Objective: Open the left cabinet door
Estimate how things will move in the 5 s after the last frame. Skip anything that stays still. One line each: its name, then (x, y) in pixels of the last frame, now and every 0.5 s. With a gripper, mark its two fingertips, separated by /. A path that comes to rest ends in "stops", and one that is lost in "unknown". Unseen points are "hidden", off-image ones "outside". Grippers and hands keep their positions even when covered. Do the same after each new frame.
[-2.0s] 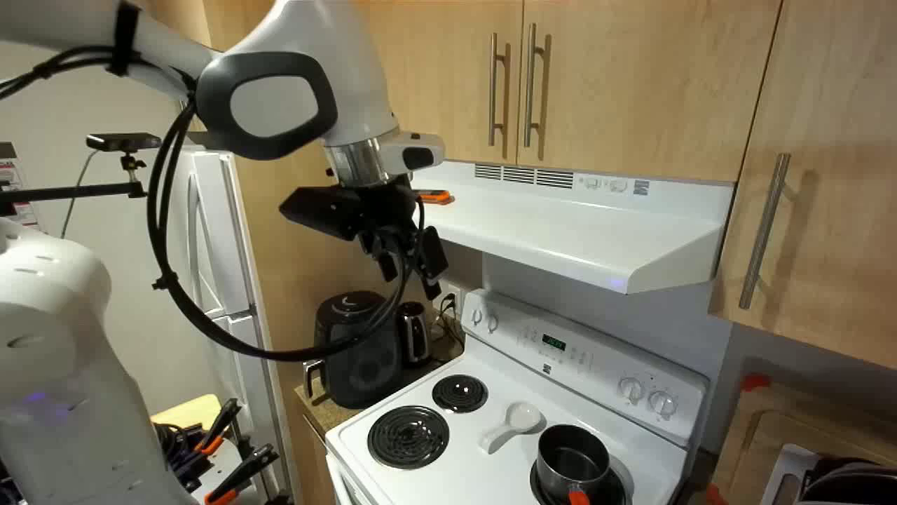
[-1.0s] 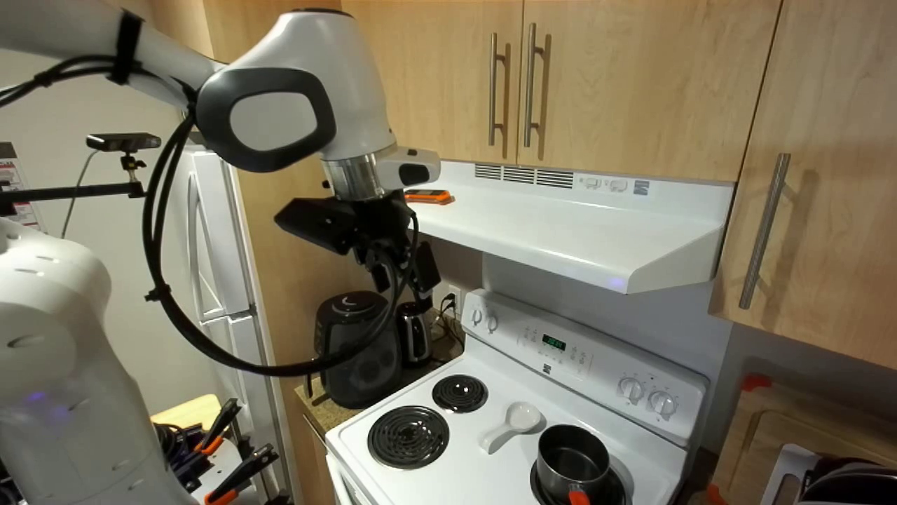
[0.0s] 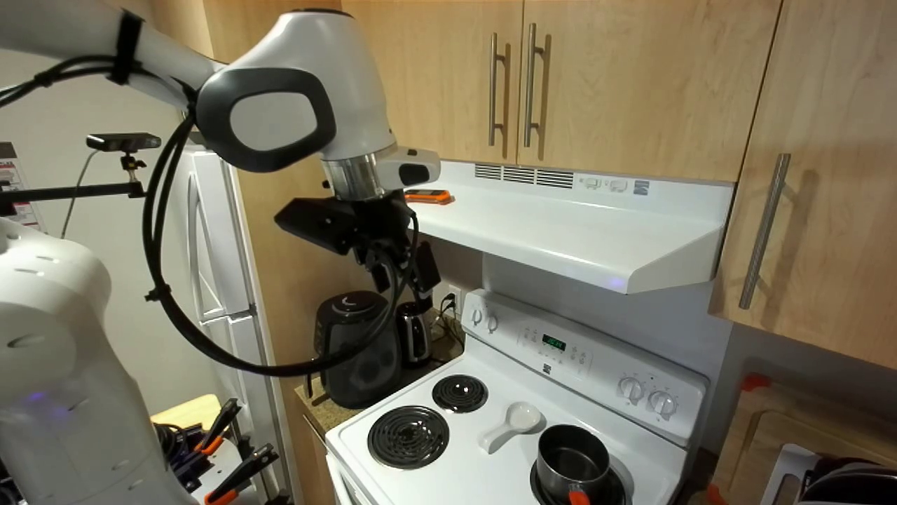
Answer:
gripper: (424, 310)/(386, 292) (437, 276)/(398, 262) (447, 248)/(407, 239) (467, 227)/(426, 223) (481, 207)/(441, 206) (488, 191)/(448, 191) (493, 182)/(454, 182) (498, 173)/(459, 173) stops

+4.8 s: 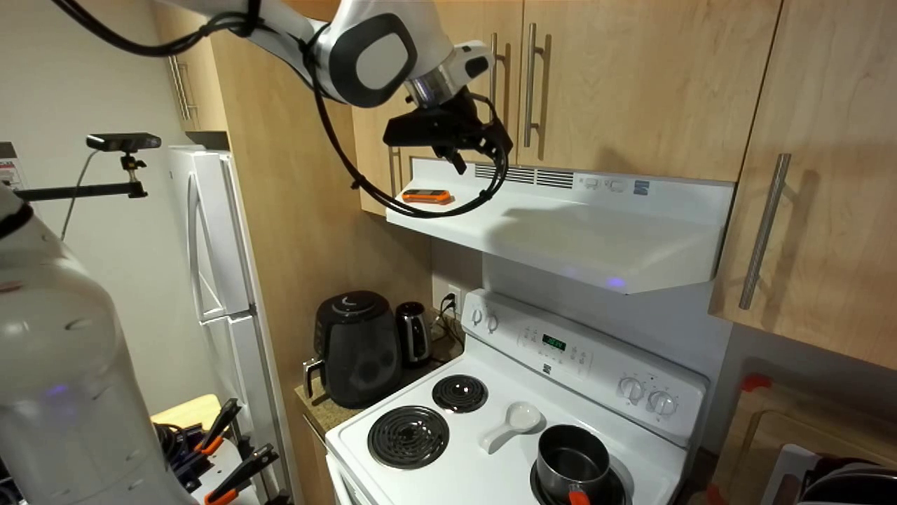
gripper: (503, 173)/(465, 172) (503, 173)/(465, 172) (501, 172)/(464, 171) (491, 154)/(454, 156) (497, 149)/(461, 152) (501, 142)/(466, 146) (507, 137)/(478, 140) (502, 141)/(490, 141) (499, 143)/(494, 143) stops

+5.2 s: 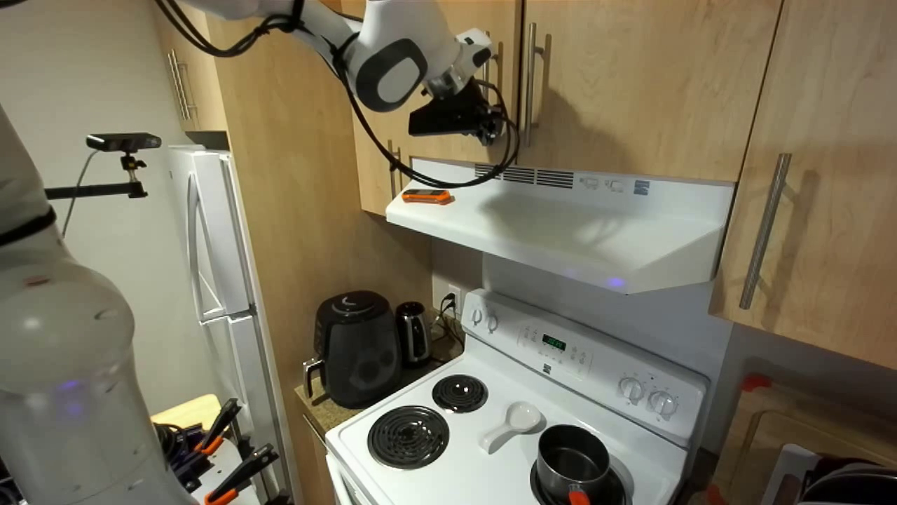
wooden cabinet door with metal handle: (457, 73) (453, 73) (446, 73) (438, 73) (432, 74) (425, 74) (417, 74) (410, 74) (406, 74) (403, 74) (398, 74)
gripper: (492, 143)/(487, 143) (484, 144)/(479, 144) (472, 144)/(467, 145) (456, 146)/(451, 146) (447, 146)/(442, 146) (439, 146)/(434, 146) (425, 146)/(420, 146) (411, 146)/(406, 146) (404, 146)/(399, 146) (403, 146)/(398, 146) (391, 147)/(380, 147)

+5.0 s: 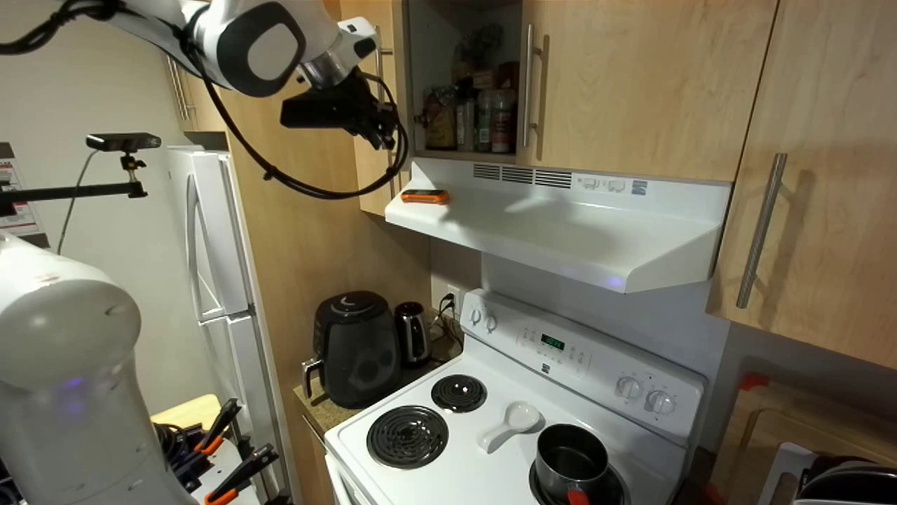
wooden cabinet door with metal handle: (398, 74) (399, 74) (399, 74) (397, 74) (395, 74) (393, 74) (391, 74) (388, 74) (390, 74) (410, 74) (435, 74)
gripper: (391, 147)/(380, 147) (390, 147)/(359, 147) (392, 147)/(354, 147) (391, 147)/(352, 147) (385, 148)/(347, 148) (380, 148)/(341, 149) (376, 148)/(337, 151) (373, 148)/(334, 152) (374, 149)/(334, 153) (390, 149)/(351, 150) (455, 179)/(415, 174)

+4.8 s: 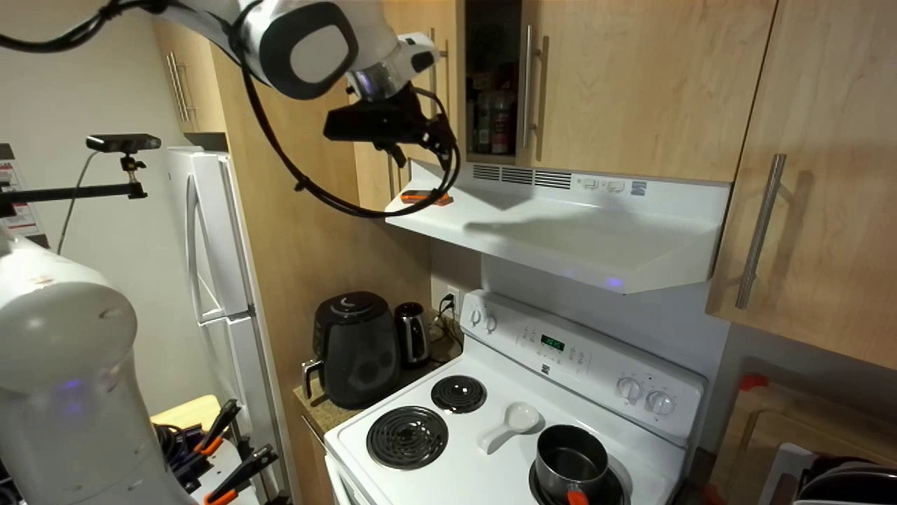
wooden cabinet door with metal handle: (429, 74) (443, 74) (455, 73) stops
gripper: (445, 167)/(405, 165) (440, 188)/(399, 179) (443, 198)/(402, 187) (443, 198)/(402, 187) (443, 198)/(402, 187) (443, 196)/(403, 185) (460, 181)/(417, 174) (486, 171)/(442, 171) (491, 158)/(451, 160) (490, 146)/(450, 150) (503, 126)/(462, 133)

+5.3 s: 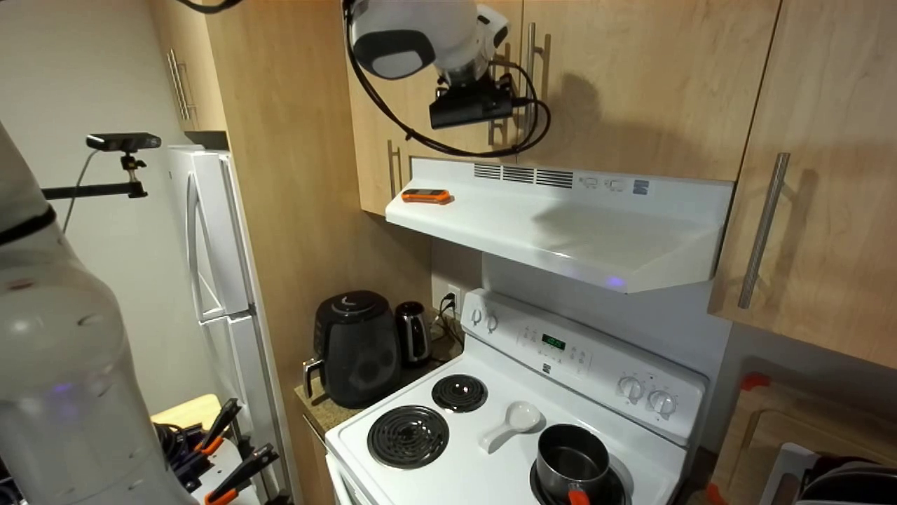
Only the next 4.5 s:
wooden cabinet door with metal handle: (460, 73) (460, 73) (456, 73) (451, 73) (443, 73) (435, 73) (429, 74) (425, 74) (421, 74) (417, 74)
gripper: (504, 115)/(463, 122) (494, 114)/(454, 116) (484, 119)/(444, 116) (474, 122)/(434, 118) (461, 122)/(420, 119) (445, 122)/(403, 121) (436, 123)/(394, 122) (431, 123)/(389, 123) (425, 124)/(383, 124) (418, 124)/(376, 124)

